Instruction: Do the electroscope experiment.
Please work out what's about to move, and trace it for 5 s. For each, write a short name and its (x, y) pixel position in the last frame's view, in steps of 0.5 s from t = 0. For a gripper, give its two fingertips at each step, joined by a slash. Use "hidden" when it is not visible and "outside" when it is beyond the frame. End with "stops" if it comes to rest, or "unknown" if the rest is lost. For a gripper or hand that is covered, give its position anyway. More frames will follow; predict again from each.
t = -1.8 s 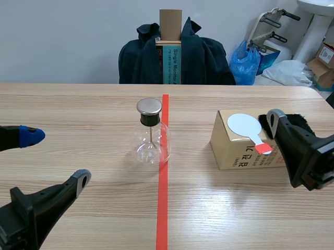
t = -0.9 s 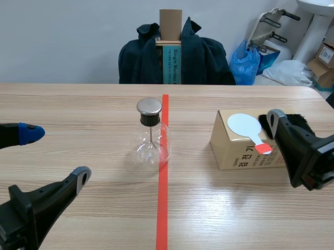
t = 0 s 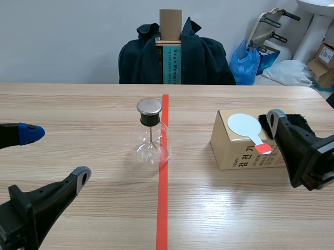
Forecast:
white round paddle with red-taped handle: (248, 131) (248, 131) (248, 131) (248, 131) (248, 131) (248, 131) (248, 131) (249, 132) (252, 135) (296, 84) hidden
robot's right gripper: (277, 112)/outside (264, 136)/(322, 92) (277, 201)/(295, 136) (279, 205)/(291, 160) (259, 180)/(272, 139) (256, 161)/(268, 121) (256, 164)/(263, 132) (259, 146)/(259, 145) (258, 145)/(258, 144) (303, 137)/(304, 136) outside

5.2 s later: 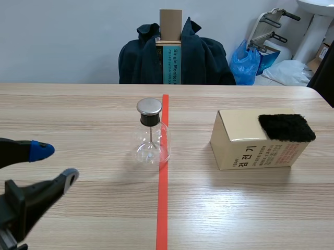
white round paddle with red-taped handle: hidden hidden hidden hidden hidden (186, 58) (174, 77) (163, 97) (165, 106) (189, 99) (176, 101)
robot's left gripper: (51, 152)/(71, 169) (73, 137)/(73, 137) (127, 143)/(127, 143) stops
robot's right gripper: outside outside outside outside outside (200, 72)/(201, 71) (184, 99)/(185, 98) (174, 121)/(174, 120) (182, 117)/(182, 117) (202, 109)/(202, 108) (197, 110)/(197, 109)

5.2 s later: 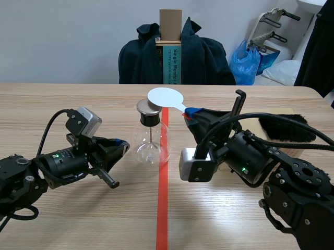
white round paddle with red-taped handle: (171, 102) (174, 100) (178, 99) (193, 92) (243, 54) (300, 7) hidden hidden hidden hidden hidden
robot's left gripper: (127, 145)/(127, 145) (127, 145)/(127, 145) (127, 145)/(127, 145) (127, 145)/(127, 145) (127, 145)/(127, 145) (122, 150)/(122, 150) (71, 118)/(95, 158) (33, 120)/(64, 172) stops
robot's right gripper: (188, 113)/(188, 112) (176, 120)/(176, 119) (184, 114)/(184, 113) (206, 105)/(206, 105) (238, 79)/(238, 78) outside outside outside outside outside (325, 143)/(326, 142)

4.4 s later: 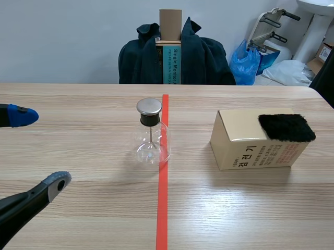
white round paddle with red-taped handle: hidden hidden (296, 136) (295, 135) (280, 136) (287, 133) (296, 132) (283, 135) (293, 134) (302, 133) (292, 132)
robot's right gripper: outside outside (312, 154)/(312, 154) (298, 156)/(299, 156) (299, 153)/(299, 153) (314, 148)/(314, 148) (290, 152)/(290, 151) (317, 149)/(317, 148) (289, 153)/(289, 152) (315, 150)/(315, 150) (301, 151)/(301, 151)

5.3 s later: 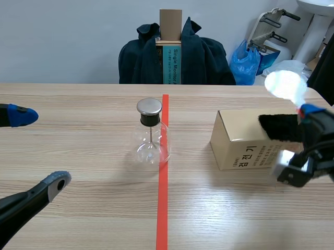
white round paddle with red-taped handle: (290, 91) hidden hidden hidden hidden (188, 66) (184, 74) (176, 89) (172, 100) (178, 98) (188, 96)
robot's left gripper: (32, 118)/(63, 169) (33, 123)/(64, 174) (61, 131)/(61, 131) (109, 148)/(109, 148) (119, 150)/(119, 150) stops
robot's right gripper: (306, 109)/(306, 108) outside outside outside outside (218, 30)/(219, 29) (206, 97)/(207, 97) (205, 106)/(205, 106) (185, 114)/(186, 113) (181, 116)/(182, 116) (203, 106)/(204, 106)

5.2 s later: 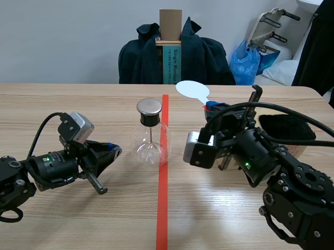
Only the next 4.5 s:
white round paddle with red-taped handle: (196, 94) (186, 96) (157, 108) (163, 106) (180, 101) (192, 97) (171, 103) (163, 106) stops
robot's right gripper: (208, 105)/(208, 105) (199, 108)/(199, 107) (176, 120)/(177, 119) (178, 119)/(178, 118) (206, 107)/(206, 106) (200, 109)/(201, 108) (181, 117)/(181, 116) stops

